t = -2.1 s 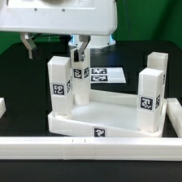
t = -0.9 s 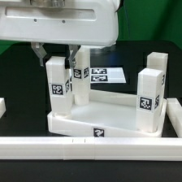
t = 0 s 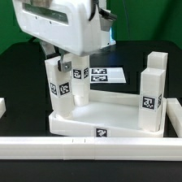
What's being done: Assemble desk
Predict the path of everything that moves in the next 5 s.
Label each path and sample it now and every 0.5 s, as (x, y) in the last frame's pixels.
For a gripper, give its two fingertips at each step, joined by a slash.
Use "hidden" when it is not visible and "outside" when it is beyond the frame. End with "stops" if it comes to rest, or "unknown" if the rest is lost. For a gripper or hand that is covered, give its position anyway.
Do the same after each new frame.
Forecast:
white desk leg: (60, 88) (61, 89) (62, 89) (63, 90) (63, 90) (63, 90) (62, 90) (61, 90) (61, 89) (62, 90) (65, 91)
gripper: (54, 65)/(62, 70) (60, 66)/(61, 71) (61, 65)/(61, 74) (56, 65)/(71, 75) (47, 67)/(77, 72) (42, 69)/(79, 70) (41, 70)/(77, 69) (50, 70)/(68, 70) (52, 69)/(67, 71) (55, 69)/(66, 73) (62, 69)/(64, 74)

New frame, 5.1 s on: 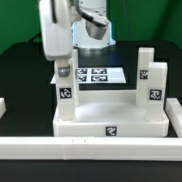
white desk leg: (65, 91) (67, 91) (67, 90) (67, 90) (67, 90) (67, 90) (67, 90) (67, 91) (69, 91) (71, 92) (73, 93)
white desk top with attached legs: (110, 113) (111, 113) (111, 113) (111, 113) (111, 113) (111, 113) (111, 113) (111, 113) (112, 113) (113, 112) (113, 111)
gripper: (64, 69)/(64, 74) (70, 70)/(64, 75) (70, 68)/(66, 79) (63, 68)/(74, 79) (56, 69)/(81, 78) (49, 73)/(84, 78) (56, 74)/(78, 77) (59, 75)/(75, 77) (60, 75)/(73, 78) (64, 75)/(70, 80) (69, 75)/(69, 80)

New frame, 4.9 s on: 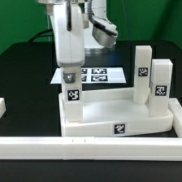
gripper: (68, 75)/(69, 80) (68, 73)/(71, 83) (65, 74)/(84, 83) (60, 76)/(92, 81) (55, 77)/(92, 79) (59, 78)/(85, 78) (63, 78)/(80, 79) (64, 77)/(78, 80) (68, 77)/(75, 82) (72, 77)/(73, 83) (75, 77)/(72, 84)

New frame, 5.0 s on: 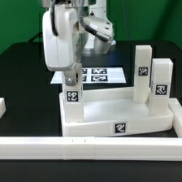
gripper: (75, 77)/(72, 84) (72, 74)/(81, 86) (65, 76)/(89, 84) (60, 78)/(93, 82) (55, 79)/(93, 80) (62, 80)/(84, 79) (65, 79)/(81, 80) (68, 78)/(79, 82) (71, 78)/(76, 83) (75, 78)/(75, 84) (71, 76)/(81, 87)

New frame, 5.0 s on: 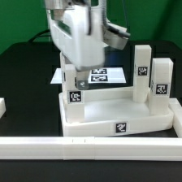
white desk leg: (75, 94) (75, 94) (75, 94) (75, 94) (74, 94) (73, 94) (71, 94) stops
white desk top with attached legs: (114, 110) (114, 110) (114, 110) (114, 110) (113, 111) (113, 111) (114, 112) (115, 114) stops
gripper: (71, 76)/(81, 87) (64, 77)/(89, 85) (58, 78)/(93, 82) (54, 79)/(92, 80) (62, 80)/(84, 80) (63, 79)/(79, 81) (64, 78)/(75, 82) (63, 78)/(67, 83) (57, 76)/(76, 86) (51, 79)/(84, 84) (51, 78)/(89, 79)

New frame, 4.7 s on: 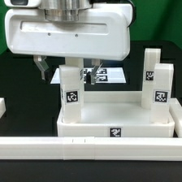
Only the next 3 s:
white desk leg: (71, 94) (70, 94) (69, 94) (68, 94) (66, 94) (65, 93) (63, 93)
white desk top with attached legs: (115, 114) (115, 114) (115, 115) (114, 115) (112, 115) (111, 116) (110, 116)
gripper: (51, 79)/(87, 82) (50, 79)/(88, 78) (59, 79)/(76, 78) (57, 78)/(74, 79) (55, 77)/(69, 80) (53, 76)/(71, 81) (48, 75)/(76, 82)

